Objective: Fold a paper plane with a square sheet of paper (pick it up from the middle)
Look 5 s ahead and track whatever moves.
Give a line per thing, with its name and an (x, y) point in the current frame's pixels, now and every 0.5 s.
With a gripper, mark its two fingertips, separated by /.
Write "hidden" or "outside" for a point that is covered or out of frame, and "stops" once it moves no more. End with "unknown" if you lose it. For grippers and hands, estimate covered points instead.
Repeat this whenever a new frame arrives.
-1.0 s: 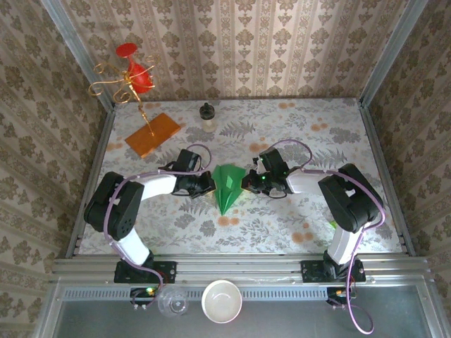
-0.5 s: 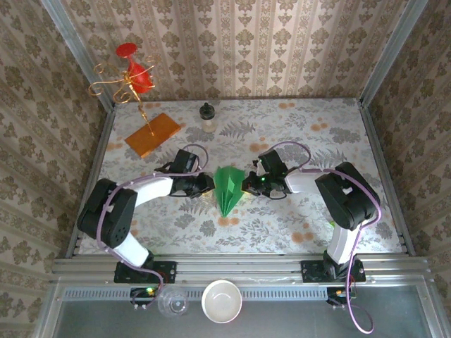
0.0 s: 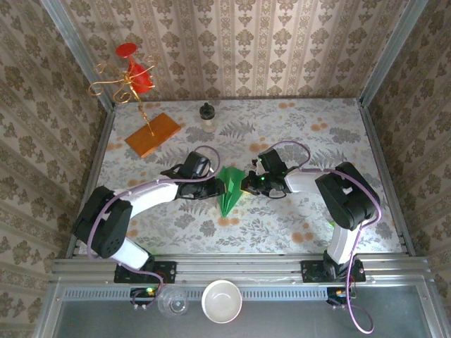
green paper plane: (229, 187) (230, 188) (230, 188) (231, 183) (232, 168) (233, 160) (234, 153) (235, 146) stops
robot's left gripper: (217, 192)/(224, 190) (225, 195)/(233, 195) (225, 198)/(233, 199) (227, 198)/(230, 199) (228, 180)/(229, 180) (231, 157)/(231, 157) (230, 157)/(235, 157) (229, 157)/(237, 157) (230, 153)/(240, 153) (189, 137)/(212, 133) (120, 177)/(144, 164)
robot's right gripper: (242, 188)/(242, 188) (242, 188)/(242, 188) (242, 188)/(242, 188) (241, 187)/(246, 189) (260, 175)/(274, 181) (275, 177)/(290, 184) (276, 177)/(291, 183) (275, 178)/(290, 185) (278, 177)/(293, 184) (294, 152)/(316, 159) (321, 159)/(348, 167)

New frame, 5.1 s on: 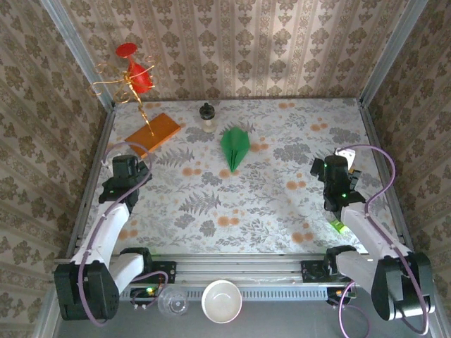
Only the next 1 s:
robot's left gripper: (116, 182)/(139, 169) (123, 173)/(148, 167) (133, 160)/(157, 158)
robot's right gripper: (324, 160)/(351, 169) (321, 161)/(346, 167) (309, 156)/(333, 159)

